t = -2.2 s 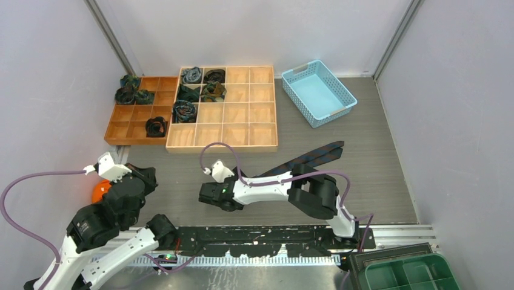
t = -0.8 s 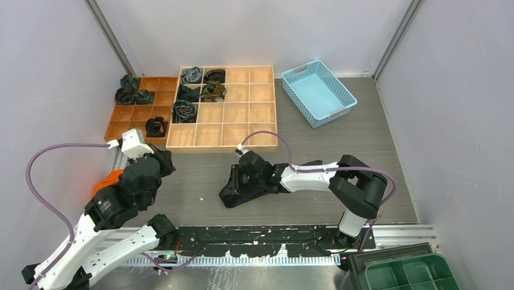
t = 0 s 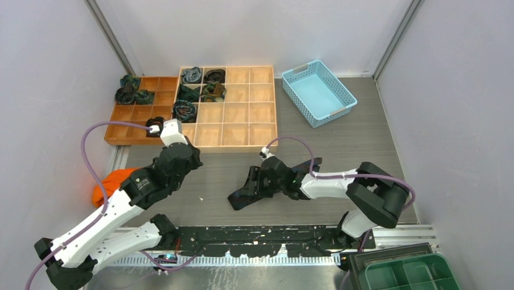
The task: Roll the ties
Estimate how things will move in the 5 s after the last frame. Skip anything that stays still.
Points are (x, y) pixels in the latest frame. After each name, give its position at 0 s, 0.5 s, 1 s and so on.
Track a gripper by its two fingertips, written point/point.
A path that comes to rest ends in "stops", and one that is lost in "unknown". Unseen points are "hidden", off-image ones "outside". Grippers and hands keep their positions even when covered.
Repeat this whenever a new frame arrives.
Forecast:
robot's left gripper: (197, 149)/(197, 149) (206, 158)/(206, 158) (212, 175)/(212, 175) (165, 163)/(165, 163) (153, 170)/(153, 170) (155, 169)/(155, 169) (163, 162)/(163, 162) (175, 155)/(175, 155) (190, 151)/(190, 151) stops
robot's right gripper: (241, 193)/(252, 194) (253, 191)/(262, 190) (254, 187)/(265, 185) (235, 197)/(250, 188) (237, 203)/(250, 193) (246, 196)/(255, 190) (240, 189)/(246, 186) (234, 194)/(239, 192) (247, 188)/(252, 187) (244, 188)/(248, 188) (237, 187)/(240, 188)

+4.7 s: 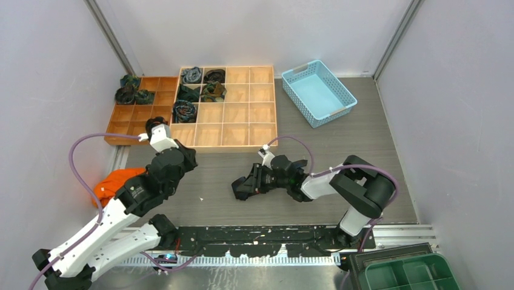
robot's left gripper: (192, 149)/(192, 149) (196, 149)/(196, 149) (197, 150)/(197, 150) (207, 152)/(207, 152) (223, 154)/(223, 154) (238, 158)/(238, 158) (240, 172)/(240, 172) (241, 174)/(241, 174) (226, 172)/(226, 172) (161, 154)/(161, 154) (154, 163)/(154, 163)
robot's right gripper: (238, 189)/(241, 189) (240, 185)/(242, 186) (244, 186)/(248, 188) (251, 180)/(260, 181) (258, 183)/(269, 183) (262, 195)/(262, 195) (262, 205)/(263, 205) (251, 194)/(251, 194) (254, 195)/(254, 195) (236, 189)/(252, 179) (236, 192)/(248, 179)

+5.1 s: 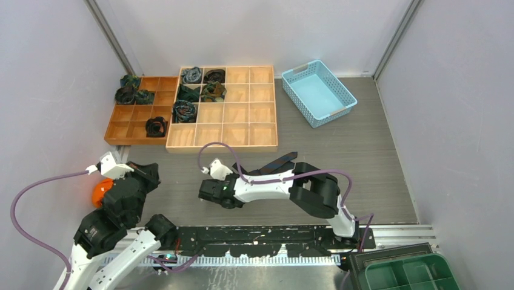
dark blue striped tie: (264, 173) (267, 171) (252, 174) (242, 182) (241, 184) (242, 183) (242, 183) (241, 183) (238, 184) (235, 185) (232, 177)
robot's left gripper: (154, 163)/(154, 163) (155, 163)/(155, 163) (152, 159)/(152, 159) (159, 153)/(159, 153) (173, 149)/(173, 149) (190, 151)/(190, 151) (213, 161)/(213, 161) (229, 165)/(229, 165) (234, 168)/(234, 168) (196, 147)/(196, 147) (143, 160)/(143, 160)
robot's right gripper: (240, 189)/(253, 176) (247, 183)/(256, 176) (233, 185)/(240, 181) (214, 192)/(220, 190) (226, 184)/(232, 184) (233, 181)/(246, 180) (254, 187)/(257, 187) (250, 195)/(251, 195) (242, 185)/(243, 185) (252, 190)/(260, 186) (228, 206)/(239, 187)

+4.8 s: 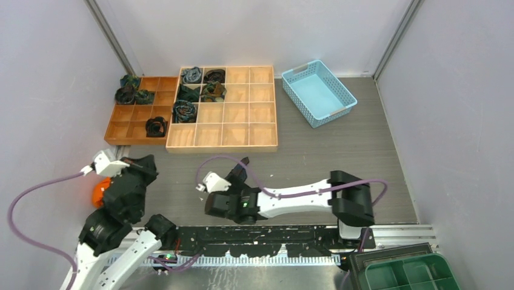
dark blue striped tie: (232, 179) (233, 175) (232, 173) (228, 175) (219, 186) (220, 185) (220, 185) (220, 184) (220, 184) (221, 181) (222, 176)
robot's left gripper: (151, 155)/(151, 155) (143, 164)/(143, 164) (143, 164)/(143, 164) (157, 155)/(157, 155) (176, 148)/(176, 148) (185, 152)/(185, 152) (201, 160)/(201, 160) (203, 159)/(203, 159) (207, 174)/(207, 174) (208, 178)/(208, 178) (202, 182)/(202, 182)
robot's right gripper: (231, 202)/(243, 186) (225, 203)/(234, 183) (230, 183)/(240, 170) (220, 186)/(229, 180) (212, 190)/(220, 190) (216, 187)/(231, 184) (228, 175)/(244, 171) (233, 206)/(251, 204) (217, 199)/(235, 198) (217, 176)/(235, 176) (227, 175)/(246, 174)

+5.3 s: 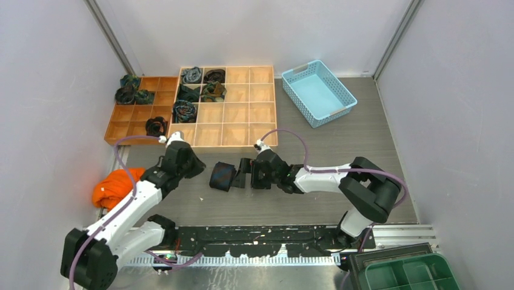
robot's left gripper: (203, 165)/(203, 165) (214, 165)/(214, 165) (218, 169)/(218, 169) (215, 170)/(215, 170) (213, 175)/(213, 175) (207, 174)/(207, 174) (200, 178)/(200, 178) (207, 180)/(207, 180) (208, 177)/(208, 177) (199, 166)/(199, 166) (209, 167)/(209, 167)
robot's right gripper: (232, 184)/(250, 185) (224, 181)/(240, 184) (221, 178)/(236, 182) (220, 184)/(235, 187) (210, 188)/(225, 191) (211, 186)/(226, 190) (214, 182)/(230, 188) (211, 176)/(226, 183) (209, 173)/(225, 178) (222, 174)/(240, 177) (222, 174)/(240, 178)

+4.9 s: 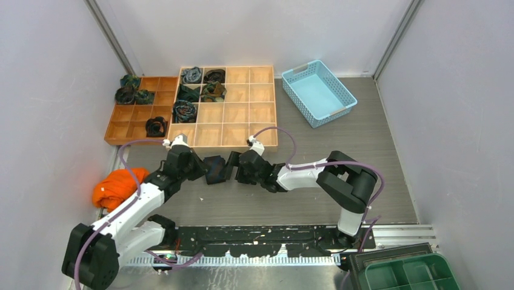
dark blue striped tie: (215, 170) (215, 170) (214, 170) (214, 169) (214, 169) (214, 168) (214, 166) (213, 164) (212, 169) (211, 175) (232, 174)
robot's left gripper: (207, 167)/(207, 167) (209, 165)/(209, 165) (209, 171)/(209, 171) (202, 167)/(202, 167) (198, 182)/(198, 182) (205, 174)/(205, 174) (207, 171)/(207, 171) (208, 170)/(208, 170) (205, 171)/(205, 171) (184, 156)/(184, 156) (179, 163)/(179, 163)
robot's right gripper: (222, 174)/(240, 178) (218, 179)/(235, 183) (209, 183)/(223, 190) (208, 173)/(220, 183) (215, 168)/(231, 178) (214, 161)/(231, 166) (212, 166)/(226, 167) (208, 168)/(218, 169) (213, 170)/(215, 170) (211, 179)/(215, 178) (231, 177)/(236, 175)

